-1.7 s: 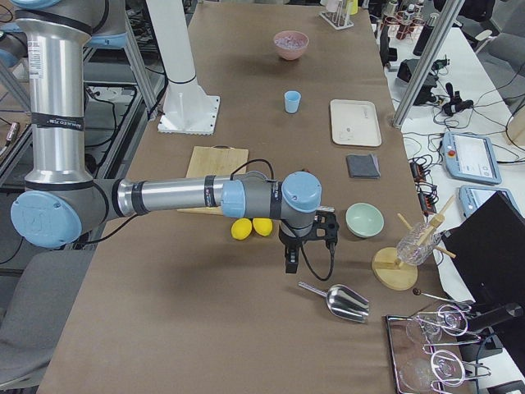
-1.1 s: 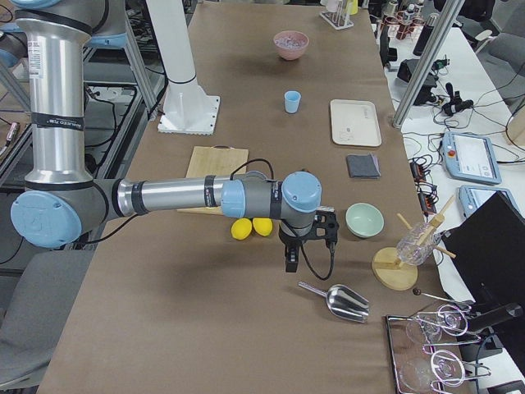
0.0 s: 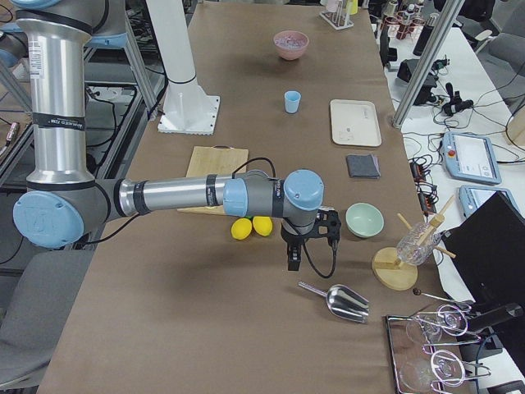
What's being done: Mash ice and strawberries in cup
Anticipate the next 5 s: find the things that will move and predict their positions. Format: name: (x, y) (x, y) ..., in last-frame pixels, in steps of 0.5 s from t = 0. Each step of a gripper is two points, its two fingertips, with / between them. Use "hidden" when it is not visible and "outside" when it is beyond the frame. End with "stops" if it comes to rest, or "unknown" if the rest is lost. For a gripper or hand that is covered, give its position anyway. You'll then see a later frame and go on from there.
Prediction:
robot's left gripper: outside/(303, 3) outside/(303, 3) outside/(301, 5) outside/(301, 5) outside/(303, 4) (311, 4)/(306, 11) (311, 11)/(307, 16) (308, 25)/(302, 31) (302, 39)/(296, 45) (301, 45)/(297, 50) (302, 47)/(298, 52)

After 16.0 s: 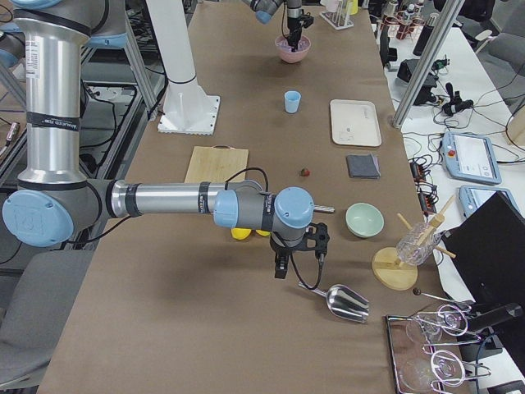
clear ice cube: (294, 50) (294, 50) (300, 44) (306, 36) (305, 48) (299, 70) (294, 88) hidden hidden hidden hidden
robot's left gripper: (296, 54)/(293, 56) (296, 54)/(293, 55) (297, 46)/(295, 48) (306, 36)/(303, 37) (308, 51)/(306, 52) (300, 79)/(298, 80) (296, 92)/(294, 93) (294, 93)/(291, 96) (298, 88)/(292, 92) (302, 66)/(298, 71) (296, 44)/(292, 51)

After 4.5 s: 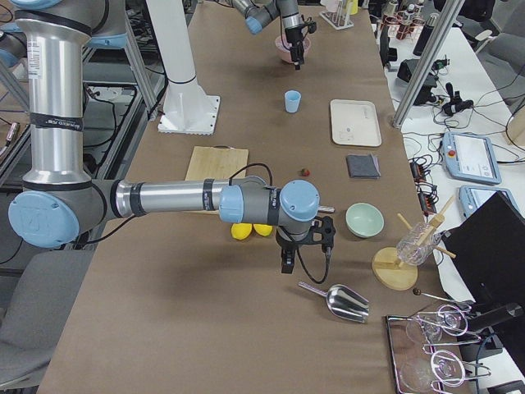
robot's left gripper: (302, 68)/(298, 74) (297, 46)/(292, 53) (294, 33)/(291, 41) (296, 35)/(294, 44) (296, 40)/(294, 46) (297, 44)/(295, 48) (296, 43)/(294, 48) (295, 43)/(293, 48) (294, 44)/(292, 49) stops

